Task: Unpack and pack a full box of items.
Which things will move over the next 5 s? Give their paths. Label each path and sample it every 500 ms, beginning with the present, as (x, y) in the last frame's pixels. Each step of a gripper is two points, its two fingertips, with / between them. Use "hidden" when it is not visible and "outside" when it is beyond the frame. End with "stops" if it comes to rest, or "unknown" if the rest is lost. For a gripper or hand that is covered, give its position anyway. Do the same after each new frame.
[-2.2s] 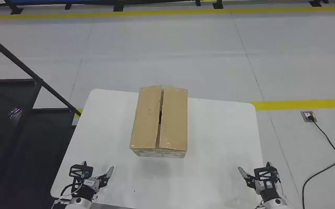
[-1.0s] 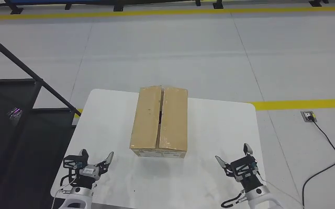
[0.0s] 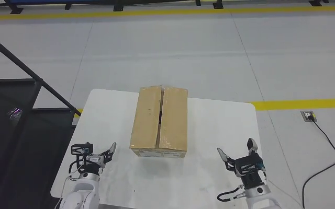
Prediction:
brown cardboard box: (160, 123) (161, 123) (164, 123) (165, 123) (166, 123) (167, 123) (167, 123) (167, 124) (167, 127) (165, 130) (163, 133)
robot's left gripper: (87, 144)/(117, 144) (105, 139)/(134, 143) (116, 141)/(144, 150) (113, 140)/(141, 145) (122, 140)/(149, 149) (127, 141)/(153, 151) (129, 141)/(155, 151) (129, 141)/(156, 152) (125, 143)/(152, 153) (111, 143)/(139, 151) (109, 144)/(137, 153)
robot's right gripper: (215, 150)/(251, 139) (199, 156)/(231, 136) (199, 156)/(231, 136) (199, 156)/(231, 136) (190, 158)/(217, 135) (180, 152)/(200, 130) (177, 144)/(193, 127) (179, 137)/(180, 137) (180, 142)/(180, 141) (177, 146)/(177, 146) (174, 152)/(174, 152)

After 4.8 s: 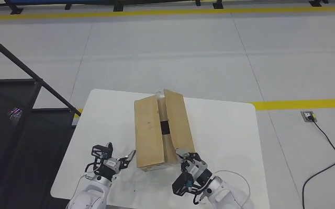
brown cardboard box: (163, 132) (162, 134) (166, 135) (168, 134) (169, 134) (171, 133) (173, 133) (175, 132) stops
robot's left gripper: (109, 143)/(136, 152) (114, 146)/(141, 158) (126, 148)/(152, 166) (138, 152)/(162, 175) (137, 152)/(159, 175) (149, 153)/(170, 179) (158, 154)/(177, 183) (167, 156)/(183, 189) (104, 139)/(130, 156) (91, 138)/(119, 147) (107, 115)/(132, 122)
robot's right gripper: (175, 150)/(175, 149) (168, 164)/(180, 147) (173, 177)/(199, 144) (180, 173)/(210, 141) (180, 173)/(210, 141) (180, 173)/(210, 141) (182, 171)/(213, 140) (198, 163)/(235, 138) (197, 159)/(232, 133) (199, 153)/(234, 131) (201, 157)/(228, 133)

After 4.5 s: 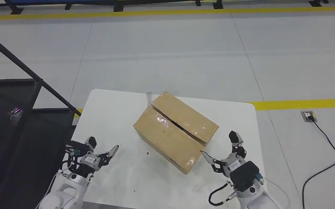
brown cardboard box: (175, 132) (177, 133) (178, 135) (179, 136) stops
robot's left gripper: (91, 138)/(119, 147) (107, 115)/(132, 122) (124, 110)/(146, 122) (125, 121)/(145, 136) (123, 131)/(143, 149) (124, 117)/(147, 129) (120, 108)/(146, 118) (102, 117)/(130, 123) (104, 127)/(130, 137) (103, 137)/(129, 152) (98, 135)/(122, 154)
robot's right gripper: (199, 153)/(234, 131) (201, 157)/(228, 133) (209, 164)/(233, 139) (206, 160)/(229, 134) (204, 159)/(227, 133) (206, 162)/(230, 135) (213, 163)/(238, 139) (202, 156)/(224, 130) (199, 155)/(221, 128) (198, 155)/(219, 130) (209, 148)/(225, 132)

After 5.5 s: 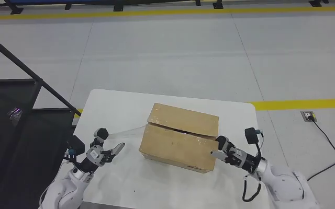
brown cardboard box: (180, 138) (179, 143) (177, 148) (177, 150) (177, 150) (178, 147) (178, 142) (178, 145) (178, 142) stops
robot's left gripper: (103, 128)/(125, 145) (108, 123)/(129, 141) (124, 135)/(141, 160) (127, 142)/(142, 168) (128, 142)/(142, 168) (129, 143)/(144, 170) (131, 144)/(145, 171) (131, 146)/(145, 172) (118, 136)/(137, 160) (115, 137)/(135, 159) (120, 138)/(140, 163)
robot's right gripper: (212, 154)/(217, 139) (214, 196)/(209, 158) outside/(196, 184) (208, 150)/(203, 138) (202, 155)/(200, 146) (202, 130)/(204, 137) (210, 92)/(215, 103) (201, 88)/(210, 102) (176, 112)/(184, 117) (161, 123)/(175, 131) (157, 113)/(163, 123)

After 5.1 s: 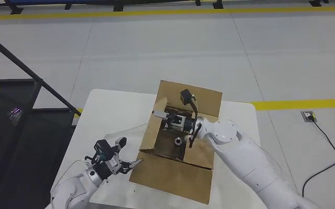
robot's left gripper: (123, 137)/(143, 162) (118, 125)/(143, 142) (104, 127)/(129, 139) (101, 132)/(127, 142) (101, 132)/(127, 141) (103, 120)/(134, 139) (140, 123)/(164, 148) (148, 123)/(172, 144) (164, 123)/(185, 136) (168, 127)/(186, 136) (177, 137)/(193, 141)
robot's right gripper: (154, 112)/(159, 122) (138, 116)/(144, 122) (157, 111)/(166, 107) (189, 125)/(195, 118) (213, 121)/(213, 120) (218, 122)/(217, 121) (237, 122)/(234, 122) (237, 122)/(234, 122) (237, 122)/(234, 122) (237, 122)/(234, 122) (251, 120)/(244, 124)

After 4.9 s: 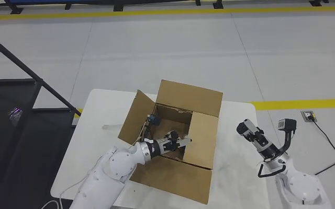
robot's left gripper: (176, 135)/(191, 141) (183, 140)/(201, 144) (191, 140)/(207, 145) (206, 133)/(224, 143) (222, 139)/(243, 148) (227, 138)/(248, 146) (213, 113)/(234, 126) (132, 106)/(146, 116) (105, 116)/(112, 122) (124, 119)/(130, 119) (128, 120)/(131, 117)
robot's right gripper: (246, 120)/(240, 124) (265, 121)/(253, 125) (274, 121)/(259, 125) (287, 120)/(269, 124) (318, 123)/(292, 128) (321, 125)/(294, 130) (298, 117)/(284, 118) (217, 128)/(236, 110) (185, 140)/(207, 119) (177, 151)/(195, 125) (179, 149)/(195, 129)

